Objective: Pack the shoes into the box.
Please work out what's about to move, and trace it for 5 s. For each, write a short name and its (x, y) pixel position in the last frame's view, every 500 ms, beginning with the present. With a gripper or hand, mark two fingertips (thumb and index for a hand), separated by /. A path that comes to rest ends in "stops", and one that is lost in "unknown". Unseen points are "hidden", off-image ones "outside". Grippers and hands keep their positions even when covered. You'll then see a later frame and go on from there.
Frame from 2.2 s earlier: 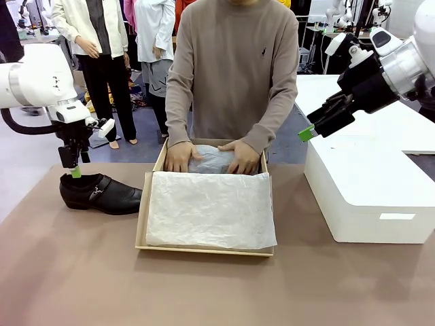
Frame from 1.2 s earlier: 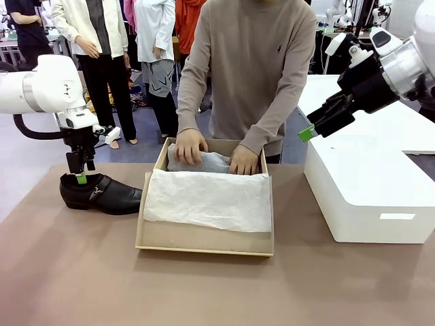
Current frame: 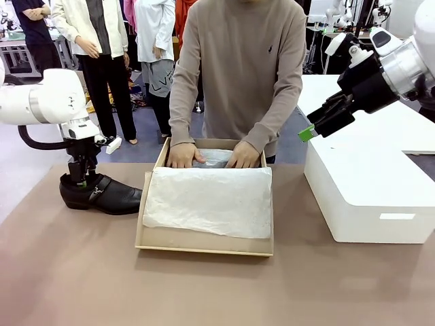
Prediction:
black leather shoe: (101, 194) (99, 197) (99, 195) (100, 179) (98, 156) (96, 132) (102, 128) (108, 125) (113, 121) (132, 113) (132, 114)
hand on the left: (205, 161)/(188, 173) (208, 126)/(198, 138) (210, 125)/(203, 132) outside outside outside outside outside outside outside outside
hand on the right: (226, 167)/(237, 174) (241, 127)/(244, 139) (275, 137)/(281, 144) outside outside outside outside outside outside outside outside
robot's left gripper: (84, 192)/(94, 180) (87, 191)/(92, 185) (87, 188)/(88, 187) (83, 182)/(83, 181) (66, 151)/(66, 151) (70, 134)/(70, 134) (72, 135)/(71, 135) (73, 134)/(73, 134) (96, 123)/(95, 123) (120, 116)/(119, 116) (118, 117)/(117, 118)

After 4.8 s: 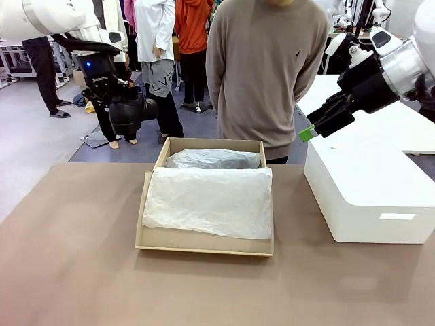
black leather shoe: (132, 114) (135, 112) (152, 107) (165, 114) (164, 115) (170, 114) (186, 117) (202, 123) (209, 127) (210, 130) (214, 138)
robot's left gripper: (119, 117)/(117, 118) (121, 117)/(119, 117) (145, 111)/(144, 112) (167, 116)/(166, 116) (162, 115)/(160, 116) (174, 118)/(173, 119) (199, 121)/(198, 122) (221, 128)/(220, 129) (226, 133)/(225, 134) (226, 134)/(225, 134) (234, 144)/(234, 145)

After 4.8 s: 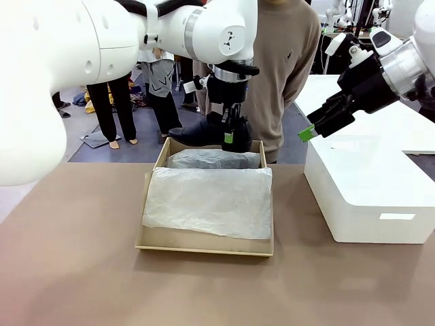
black leather shoe: (213, 134) (216, 143) (217, 149) (217, 152) (217, 156) (216, 159) (214, 161) (213, 160) (213, 167) (213, 181) (213, 181)
white tissue paper: (209, 201) (209, 201) (209, 201) (209, 201) (209, 201) (209, 201) (209, 202) (209, 202) (209, 200) (209, 194) (209, 192)
robot's left gripper: (231, 139)/(230, 140) (237, 149)/(237, 150) (239, 154)/(238, 155) (240, 157)/(240, 158) (240, 161)/(240, 162) (239, 163)/(239, 164) (237, 167)/(237, 167) (239, 166)/(239, 167) (239, 164)/(239, 166) (234, 147)/(234, 157) (225, 125)/(225, 141)

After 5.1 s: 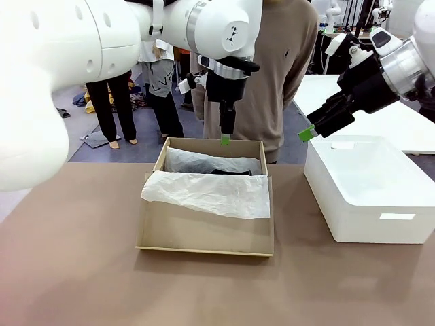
white tissue paper: (209, 192) (209, 192) (209, 192) (209, 192) (209, 192) (209, 187) (211, 165) (212, 158) (212, 165) (211, 166) (211, 162)
hand on the left: outside (199, 139)/(192, 145) (215, 121)/(209, 132) (228, 110)/(227, 122) (231, 116)/(231, 125) (224, 126)/(223, 132) (215, 127)/(212, 133) (206, 136)/(203, 141) (202, 148)/(195, 152) (192, 151)/(187, 158) (206, 112)/(203, 124)
hand on the right: outside (292, 160)/(298, 164) (274, 132)/(275, 143) (267, 128)/(266, 138) (245, 160)/(246, 174) (227, 187)/(233, 202) (229, 159)/(232, 165) (228, 145)/(229, 150) (231, 158)/(233, 164) (227, 162)/(232, 169) (239, 134)/(241, 144)
robot's left gripper: (225, 126)/(226, 142) (227, 127)/(227, 144) (227, 127)/(226, 143) (209, 113)/(193, 126) (192, 115)/(161, 122) (182, 118)/(150, 122) (186, 119)/(154, 124) (170, 117)/(138, 115) (121, 119)/(101, 107) (95, 124)/(94, 109) (97, 124)/(95, 109)

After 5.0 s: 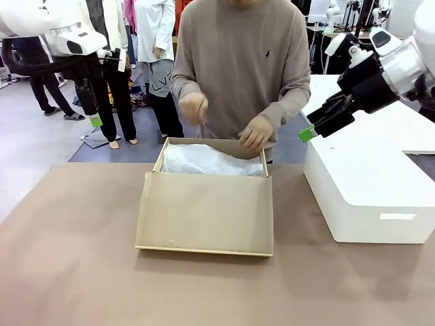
white tissue paper: (211, 162) (211, 162) (211, 161) (211, 161) (211, 161) (211, 161) (215, 155) (213, 155) stops
hand on the left: (206, 112)/(203, 124) (211, 124)/(207, 133) (216, 136)/(210, 143) (217, 139)/(212, 147) (217, 137)/(212, 148) (216, 137)/(212, 149) (205, 135)/(203, 147) (212, 136)/(206, 145) (204, 140)/(198, 149) (200, 142)/(193, 152) (197, 145)/(191, 153)
hand on the right: (239, 134)/(241, 144) (260, 141)/(262, 149) (282, 148)/(283, 154) (289, 151)/(290, 157) (287, 153)/(289, 159) (282, 149)/(285, 155) (229, 117)/(226, 132) (243, 147)/(245, 158) (238, 154)/(240, 164) stops
robot's left gripper: (97, 124)/(95, 109) (97, 126)/(97, 111) (90, 132)/(104, 116) (94, 138)/(103, 129) (94, 137)/(94, 137) (93, 135)/(93, 135) (94, 136)/(94, 136) (97, 142)/(97, 142) (105, 146)/(105, 146) stops

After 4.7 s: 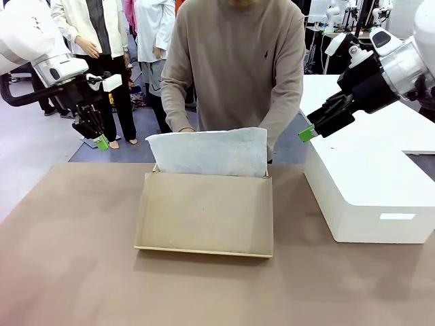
white tissue paper: (210, 153) (211, 157) (211, 162) (211, 165) (211, 162) stops
hand on the left: (198, 143)/(192, 152) (196, 146)/(190, 153) (194, 149)/(188, 155) (193, 150)/(188, 155) (202, 130)/(197, 137) (209, 126)/(204, 133) (213, 137)/(207, 142) (214, 135)/(211, 139) outside outside outside
hand on the right: (238, 156)/(240, 166) (237, 157)/(240, 165) (236, 158)/(239, 165) (236, 158)/(240, 165) (241, 146)/(246, 156) (267, 145)/(271, 156) (298, 156)/(301, 163) outside outside outside outside
robot's left gripper: (105, 149)/(105, 149) (106, 148)/(106, 148) (105, 150)/(105, 150) (104, 151)/(104, 151) (102, 154)/(102, 154) (104, 155)/(104, 155) (109, 160)/(109, 160) (110, 160)/(110, 160) (111, 166)/(111, 166) (118, 178)/(118, 178) (127, 188)/(127, 188)

